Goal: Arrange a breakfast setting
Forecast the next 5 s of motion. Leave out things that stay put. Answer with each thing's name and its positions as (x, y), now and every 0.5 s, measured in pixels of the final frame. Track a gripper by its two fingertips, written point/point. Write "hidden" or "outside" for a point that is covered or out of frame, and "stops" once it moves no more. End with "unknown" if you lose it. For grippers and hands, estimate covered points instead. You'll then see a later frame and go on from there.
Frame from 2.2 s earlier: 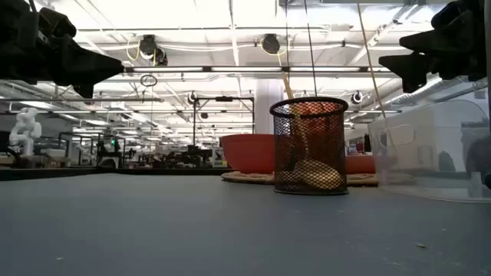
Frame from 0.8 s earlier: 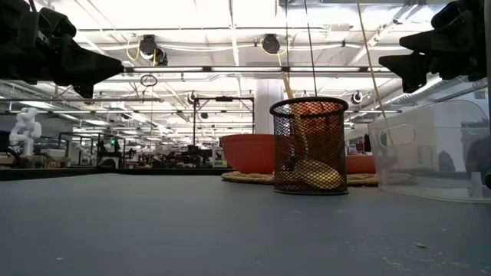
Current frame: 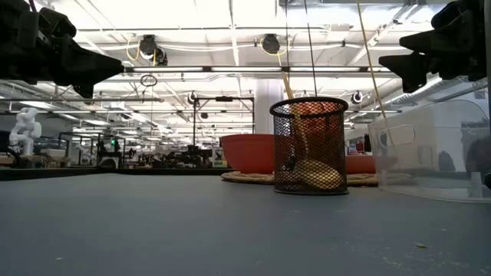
robot's left gripper: (125, 70)/(123, 66) (126, 71)/(122, 65) (129, 62)/(121, 41) (112, 8)/outside outside outside outside outside outside outside outside

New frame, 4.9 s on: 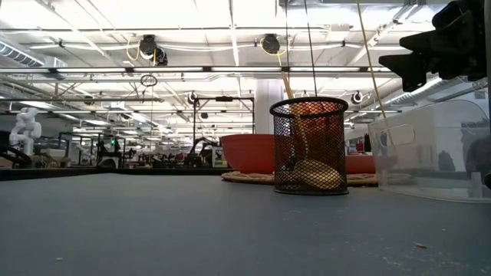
Cheerios Protein cereal box: hidden hidden hidden (29, 52) (77, 42) (128, 38) (176, 28) (217, 20) (242, 22) (253, 17) (261, 11)
robot's right gripper: (401, 63)/(382, 76) (401, 63)/(382, 76) (401, 63)/(382, 76) (401, 63)/(382, 76) (401, 63)/(382, 76) (402, 37)/(382, 56) (397, 27)/(377, 52) (388, 35)/(375, 56) (390, 22)/(376, 54) outside/(376, 12) outside

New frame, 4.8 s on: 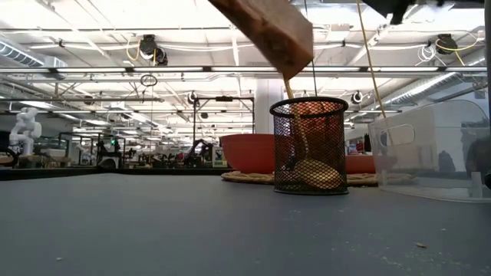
Cheerios Protein cereal box: (259, 14) (265, 8) (282, 2) (284, 4) (287, 6) (280, 6) (267, 9) (259, 10) (255, 11) (257, 8) hidden

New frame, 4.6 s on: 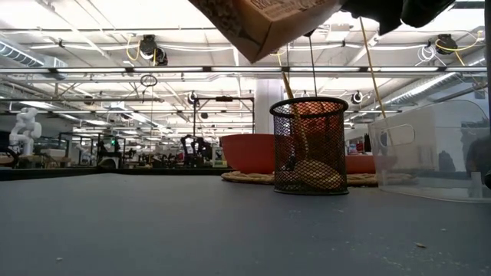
robot's left gripper: outside outside outside (192, 13)/(190, 3) (205, 6)/outside (218, 21)/outside (253, 9)/outside outside outside outside outside

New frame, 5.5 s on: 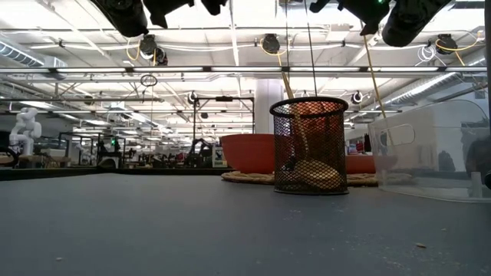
Cheerios Protein cereal box: (298, 0) (296, 0) (296, 0) (289, 1) (277, 1) (247, 2) (210, 3) (191, 17) (184, 39) (183, 41) (186, 51)
robot's left gripper: outside outside outside outside outside outside outside (152, 10)/outside (141, 33)/(142, 22) (137, 35)/(139, 23) (142, 33)/(145, 21)
robot's right gripper: outside outside outside outside outside outside outside outside outside outside/(310, 3) outside/(309, 6)

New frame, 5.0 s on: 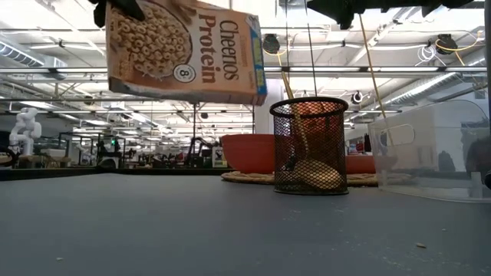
Cheerios Protein cereal box: (186, 51) (185, 57) (180, 72) (188, 46) (175, 55) (176, 57) (177, 60) (180, 60) (183, 59) (186, 58) (186, 57)
robot's left gripper: (142, 33)/(145, 21) (146, 37)/(150, 26) (144, 47)/(147, 37) (149, 23)/(152, 10) (138, 28)/(142, 15) (143, 30)/(146, 18) (143, 32)/(146, 21) (145, 32)/(148, 20) stops

